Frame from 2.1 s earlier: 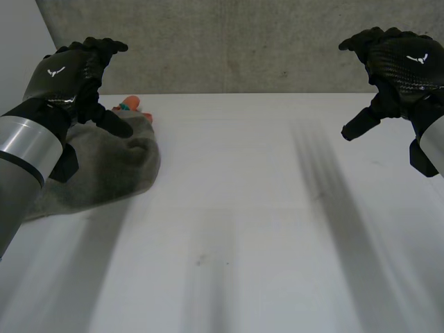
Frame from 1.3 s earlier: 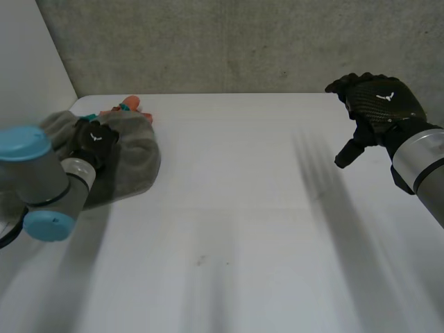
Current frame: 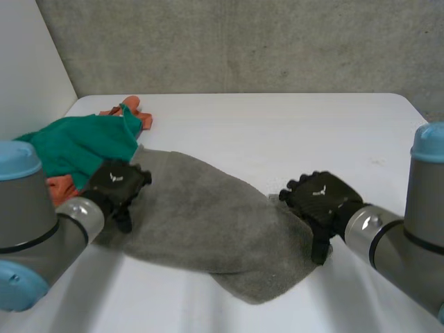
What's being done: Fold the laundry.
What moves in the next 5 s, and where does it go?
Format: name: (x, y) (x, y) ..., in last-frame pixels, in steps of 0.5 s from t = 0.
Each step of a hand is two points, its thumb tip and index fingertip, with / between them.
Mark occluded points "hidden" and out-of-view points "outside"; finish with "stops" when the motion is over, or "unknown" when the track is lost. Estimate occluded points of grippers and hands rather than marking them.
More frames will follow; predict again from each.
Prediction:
grey towel: (212, 222) (211, 213) (214, 185) (237, 219) (234, 217) (234, 206) (238, 155) (238, 123) (242, 175) (243, 185) (243, 184)
left robot hand: (127, 230)/(149, 177) (113, 230)/(127, 198) (99, 165)/(108, 139) (137, 185)/(140, 169) (133, 183)/(136, 168) (130, 163)/(133, 147) (122, 121)/(127, 103) (119, 134)/(126, 112) (123, 217)/(136, 187) (122, 229)/(138, 199) (127, 221)/(142, 191)
right robot hand: (318, 261)/(282, 196) (314, 243)/(291, 203) (331, 171)/(305, 125) (329, 179)/(300, 123) (340, 215)/(326, 173) (344, 186)/(335, 165) (358, 117)/(347, 96) (349, 124)/(338, 102) (331, 199)/(319, 179) (326, 218)/(314, 198) (326, 219)/(313, 198)

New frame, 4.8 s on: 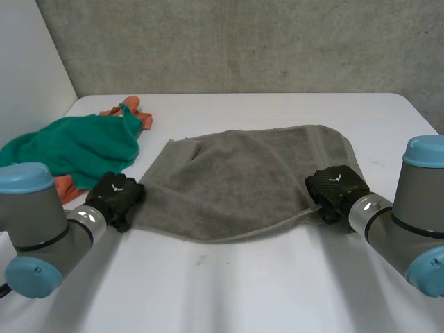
grey towel: (243, 185) (243, 183) (241, 185) (241, 185) (243, 186) (245, 188) (246, 187) (248, 178) (258, 156) (248, 91) (235, 145)
left robot hand: (125, 228)/(142, 197) (130, 210)/(142, 182) (133, 225)/(148, 198) (133, 215)/(148, 190) (138, 215)/(153, 192) (143, 218)/(158, 196) (144, 216)/(158, 195) (136, 203)/(148, 183) (113, 138)/(124, 118) (113, 40)/(120, 28) (136, 179)/(150, 161)
right robot hand: (326, 219)/(314, 198) (326, 219)/(313, 198) (326, 221)/(313, 200) (327, 221)/(314, 200) (334, 229)/(321, 196) (342, 238)/(330, 191) (348, 241)/(340, 198) (378, 204)/(369, 185) (420, 130)/(405, 112) (387, 32)/(379, 23) (345, 163)/(329, 140)

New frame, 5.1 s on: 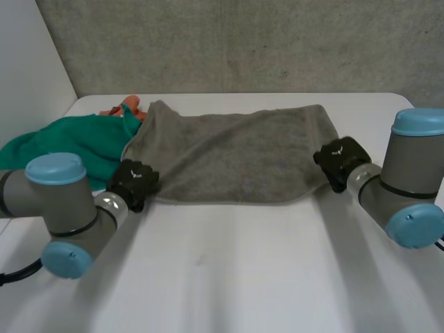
grey towel: (232, 156) (246, 216) (246, 187) (239, 189) (237, 189) (266, 191) (277, 199) (239, 202) (235, 203) (231, 204) (228, 205)
left robot hand: (141, 207)/(155, 187) (106, 280)/(140, 249) (152, 160)/(162, 142) (164, 160)/(186, 125) (157, 201)/(181, 144) (152, 201)/(177, 143) (146, 198)/(170, 138) (147, 198)/(171, 137) (161, 188)/(185, 123) (175, 178)/(198, 110) (187, 201)/(207, 137)
right robot hand: (336, 189)/(319, 163) (412, 246)/(375, 217) (351, 160)/(342, 137) (358, 160)/(339, 111) (373, 220)/(357, 178) (393, 193)/(382, 172) (347, 161)/(329, 133) (229, 222)/(195, 178) (238, 212)/(209, 160) (247, 203)/(224, 142) (256, 211)/(237, 153)

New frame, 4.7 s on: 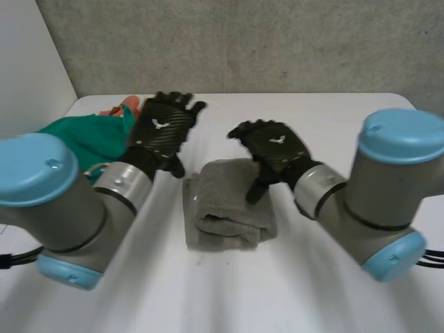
grey towel: (229, 205) (228, 205) (228, 205) (228, 205) (228, 205) (232, 199) (305, 163) (379, 144) (415, 147) stops
green towel: (76, 149) (76, 149) (76, 149) (76, 149) (76, 149) (76, 149) (76, 149) (76, 149) (76, 149) (76, 149) (88, 155)
left robot hand: (180, 174)/(203, 105) (192, 219)/(209, 159) (203, 183)/(233, 117) (203, 178)/(244, 111) (203, 186)/(246, 121) (204, 191)/(247, 126) (205, 187)/(248, 121) (207, 185)/(250, 118) (207, 185)/(250, 118) (164, 171)/(199, 108) (80, 162)/(105, 113)
right robot hand: (250, 200)/(230, 135) (260, 219)/(242, 165) (274, 220)/(257, 159) (261, 245)/(253, 183) (247, 245)/(245, 193) (251, 217)/(249, 181) (323, 171)/(324, 145) outside outside outside (270, 240)/(235, 182)

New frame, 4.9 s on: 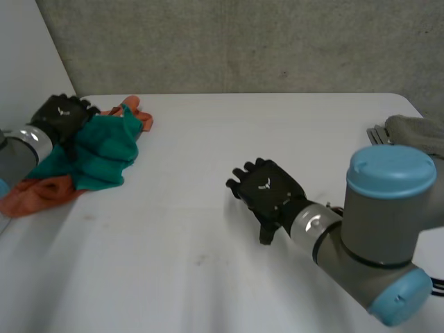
green towel: (76, 149) (132, 180) (188, 211) (224, 223) (230, 205) (236, 187) (230, 198) (223, 209) (221, 210) (225, 213) (236, 214)
left robot hand: (73, 160)/(98, 111) (109, 174)/(134, 121) (145, 188)/(171, 131) (159, 196)/(186, 138) (142, 197)/(168, 138) (124, 197)/(151, 139) (140, 197)/(171, 144) (156, 197)/(192, 150) (161, 202)/(199, 156) (173, 203)/(214, 166) (174, 184)/(209, 154)
right robot hand: (265, 241)/(229, 183) (291, 236)/(257, 176) (317, 230)/(286, 169) (321, 211)/(292, 153) (294, 171)/(265, 123) (267, 132)/(237, 92) (268, 154)/(236, 111) (269, 176)/(236, 130) (269, 158)/(242, 129) (307, 174)/(279, 143) (339, 181)/(310, 149)

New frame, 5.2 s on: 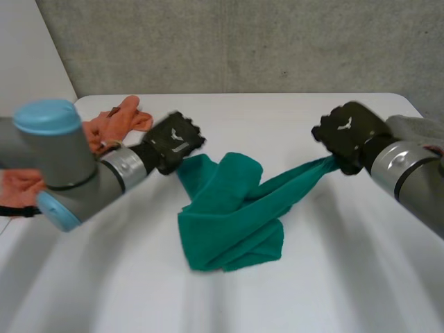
green towel: (241, 211) (250, 214) (250, 214) (250, 214) (250, 214) (250, 214) (241, 184) (225, 103) (219, 135) (220, 166) (223, 171)
left robot hand: (170, 171)/(202, 143) (191, 207)/(234, 168) (196, 198)/(231, 167) (201, 195)/(230, 169) (202, 200)/(231, 176) (201, 199)/(229, 176) (109, 160)/(127, 135) outside (119, 163)/(129, 142) (105, 190)/(123, 148) (103, 224)/(129, 186)
right robot hand: (347, 171)/(319, 139) (345, 191)/(317, 160) (345, 197)/(316, 166) (344, 202)/(315, 171) (343, 206)/(315, 175) (343, 208)/(314, 177) (377, 161)/(344, 127) outside (318, 190)/(296, 164) (332, 207)/(310, 177) (344, 205)/(322, 175)

